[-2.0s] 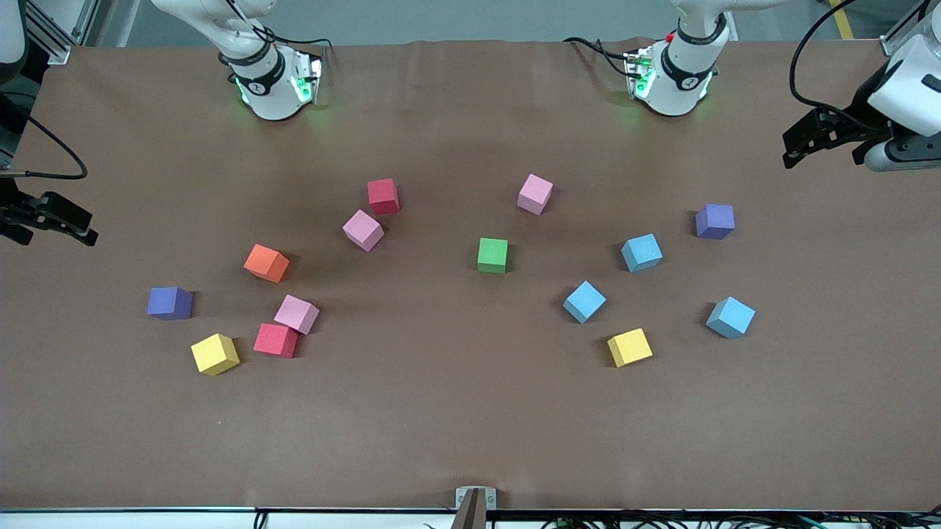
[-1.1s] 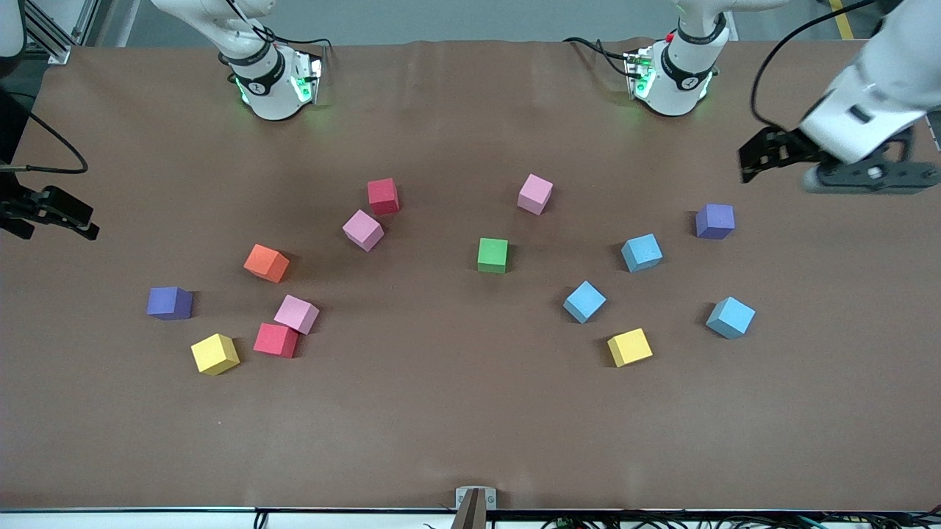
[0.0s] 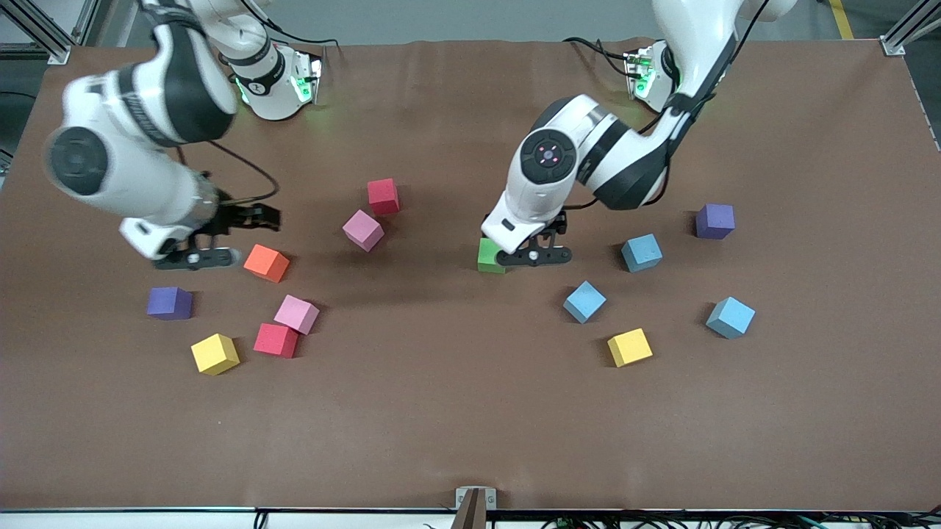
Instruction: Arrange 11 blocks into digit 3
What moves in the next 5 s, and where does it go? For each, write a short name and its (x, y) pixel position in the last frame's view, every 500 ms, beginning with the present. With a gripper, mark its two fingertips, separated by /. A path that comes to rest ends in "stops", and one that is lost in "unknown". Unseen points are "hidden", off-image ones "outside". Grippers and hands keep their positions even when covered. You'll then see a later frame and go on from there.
green cube: (493, 254) hidden (493, 254) (493, 254) (490, 244) (477, 213) (471, 206) stops
red cube: (382, 195) (382, 195) (382, 195) (382, 195) (382, 195) (383, 197) (384, 199) (377, 210) (369, 216) (371, 218) (363, 222)
pink cube: (363, 229) (363, 229) (363, 229) (363, 229) (363, 229) (363, 229) (363, 229) (362, 234) (358, 249) stops
robot's left gripper: (498, 239)/(542, 236) (487, 259)/(527, 256) (474, 260)/(512, 257) (473, 255)/(506, 254) (477, 251)/(500, 250) (465, 213)/(487, 212) (459, 208)/(481, 208) (458, 208)/(480, 207) (452, 205)/(485, 204) (462, 203)/(502, 197) (517, 224)/(549, 200)
robot's right gripper: (231, 229)/(277, 225) (308, 212)/(349, 206) (348, 203)/(386, 195) (354, 196)/(391, 187) (364, 194)/(399, 186) (368, 196)/(403, 189) (368, 198)/(400, 192) (362, 209)/(383, 207) (359, 212)/(381, 219) (361, 212)/(380, 225) (355, 218)/(371, 234)

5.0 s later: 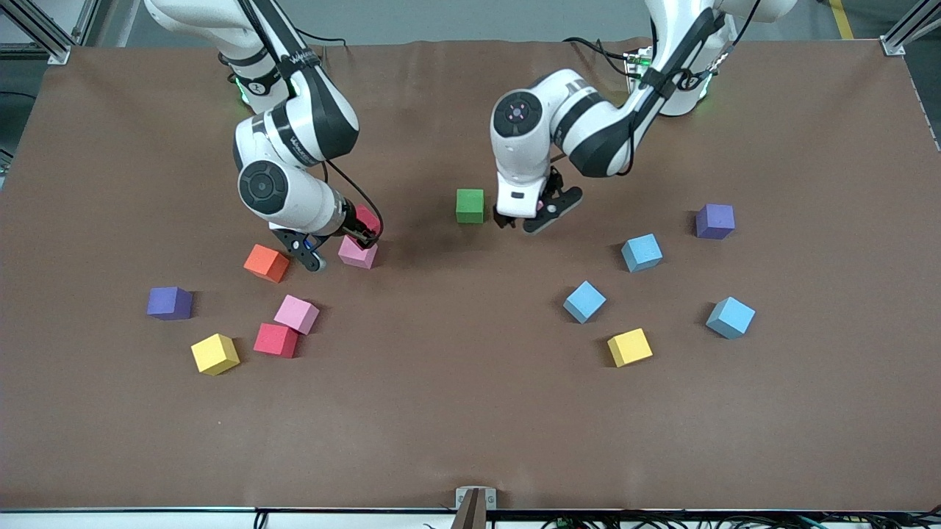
red cube: (363, 222) (361, 225) (399, 217) (420, 207) (430, 209) (436, 210) (438, 210) stops
pink cube: hidden (535, 194) (535, 194) (535, 194) (528, 201) (519, 208) (509, 209) (505, 204) (501, 204) stops
robot's left gripper: (513, 224)/(546, 201) (538, 219)/(563, 192) (538, 214)/(560, 186) (534, 211)/(550, 188) (533, 213)/(540, 196) (526, 220)/(528, 202) (517, 219)/(516, 201) (512, 214)/(512, 195) (507, 214)/(507, 196) stops
robot's right gripper: (355, 218)/(372, 235) (358, 217)/(370, 238) (400, 207)/(403, 228) (420, 199)/(421, 220) (437, 202)/(437, 222) (438, 202)/(437, 223) (441, 201)/(440, 221) (441, 201)/(440, 221) (442, 200)/(441, 220) stops

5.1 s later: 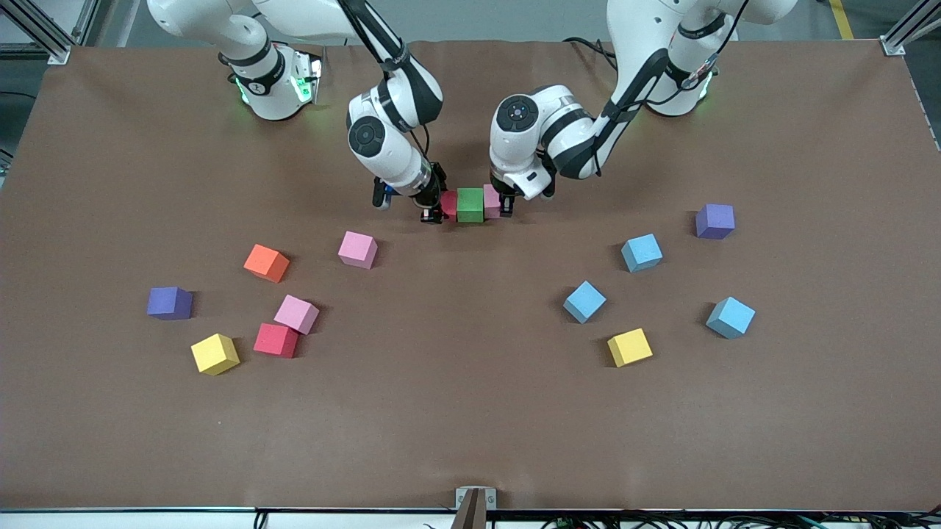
pink cube: (357, 250) (357, 250) (357, 250) (357, 250) (357, 250) (357, 250) (357, 250) (357, 250) (357, 250) (359, 254) (380, 267)
robot's left gripper: (504, 211)/(505, 193) (504, 211)/(505, 190) (501, 216)/(503, 183) (495, 212)/(498, 176) (521, 246)/(533, 207) (590, 301)/(615, 263) (703, 308)/(745, 278) (796, 244)/(858, 227) (850, 190)/(920, 184) (829, 183)/(899, 180) (829, 190)/(898, 187)
robot's right gripper: (447, 196)/(445, 216) (452, 186)/(449, 220) (448, 190)/(444, 226) (362, 221)/(366, 260) (321, 244)/(346, 269) (319, 247)/(354, 257) (328, 245)/(365, 249) (333, 244)/(369, 248) (338, 246)/(371, 249) (345, 247)/(366, 249) (360, 264)/(381, 265)

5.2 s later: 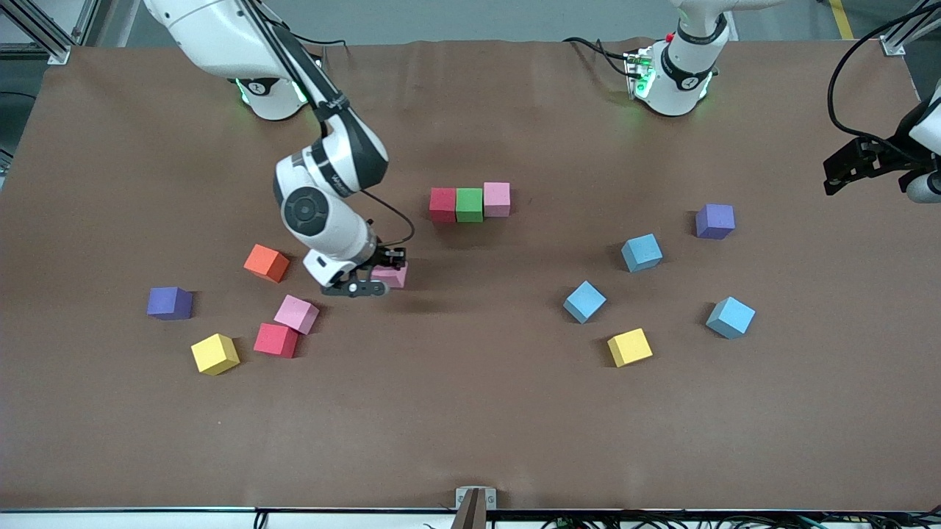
pink cube: (390, 272) (428, 262) (435, 254) (441, 246) (441, 244) (443, 239) (444, 237) stops
robot's left gripper: (829, 191)/(897, 187) (828, 193)/(896, 190) (829, 193)/(897, 190) (829, 193)/(898, 190) (827, 195)/(895, 192) (821, 194)/(888, 193) (819, 194)/(886, 193) (819, 194)/(886, 193) (812, 194)/(879, 193) stops
robot's right gripper: (376, 266)/(398, 266) (414, 255)/(436, 251) (422, 246)/(444, 243) (429, 239)/(450, 235) (430, 239)/(451, 235) (433, 236)/(453, 233) (434, 234)/(455, 232) stops

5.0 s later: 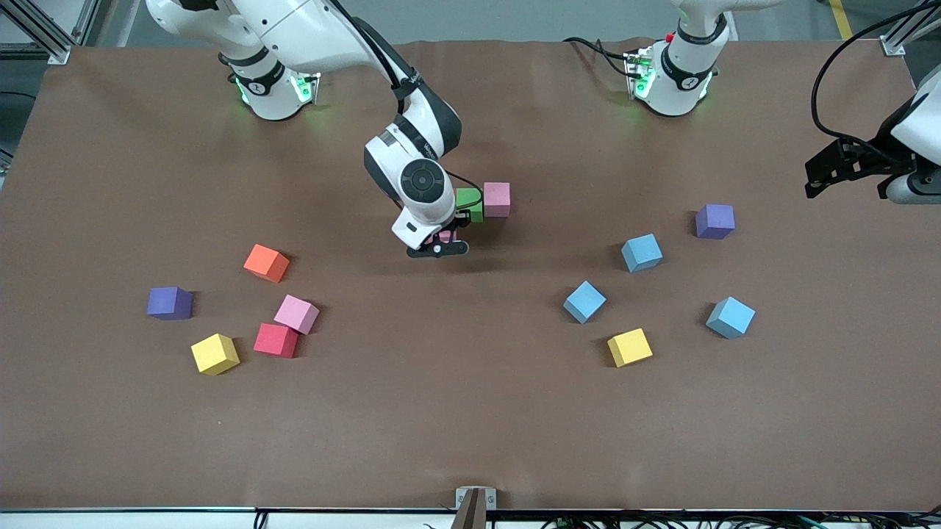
robot's left gripper: (809, 194)/(876, 194) (810, 194)/(877, 193) (809, 194)/(875, 194) (808, 195)/(874, 194) (808, 203)/(873, 202) (808, 206)/(873, 205) (809, 206)/(874, 206) (787, 217)/(849, 219) (746, 250)/(802, 254) (703, 299)/(749, 296) (649, 313)/(690, 301)
robot's right gripper: (431, 228)/(452, 226) (432, 227)/(453, 225) (433, 226)/(454, 224) (434, 225)/(455, 223) (427, 223)/(464, 220) (391, 246)/(431, 249) (285, 294)/(321, 311) (278, 306)/(311, 324) (276, 307)/(310, 322) (278, 300)/(312, 314) (284, 301)/(311, 311)

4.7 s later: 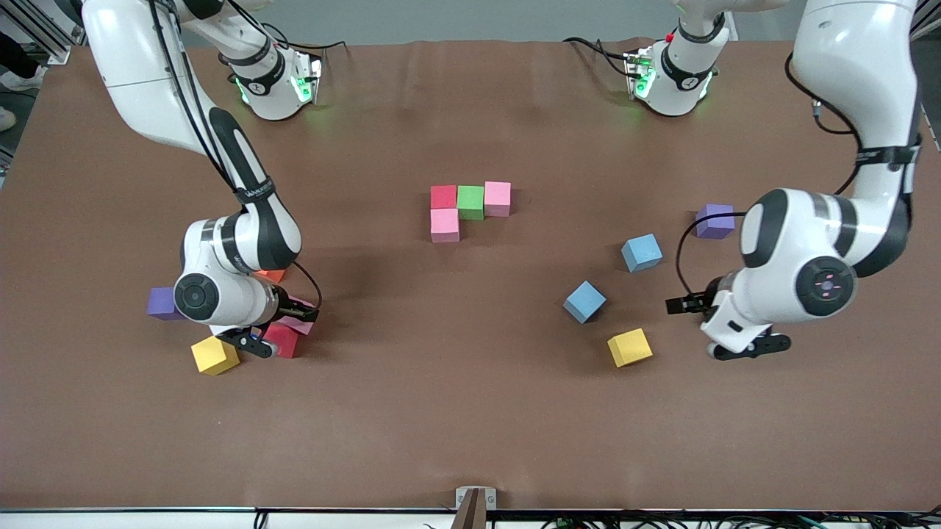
pink cube: (296, 316) (296, 317) (318, 330) (380, 313) (421, 292) (437, 274) (442, 263) stops
light blue cube: (584, 301) (584, 301) (584, 301) (584, 301) (584, 301) (585, 301) (579, 306) (575, 310) (571, 311) (558, 306) (551, 304)
robot's left gripper: (676, 306)/(720, 299) (630, 315)/(669, 300) (594, 318)/(627, 296) (579, 320)/(608, 296) (580, 318)/(607, 292) (583, 314)/(600, 297) (580, 321)/(592, 301) (577, 324)/(587, 302) (574, 325)/(583, 303) (562, 320)/(569, 297) (552, 316)/(557, 293)
robot's right gripper: (280, 299)/(312, 312) (287, 302)/(309, 311) (300, 318)/(322, 325) (372, 299)/(397, 299) (405, 280)/(430, 277) (425, 266)/(448, 261) (428, 253)/(451, 249) stops

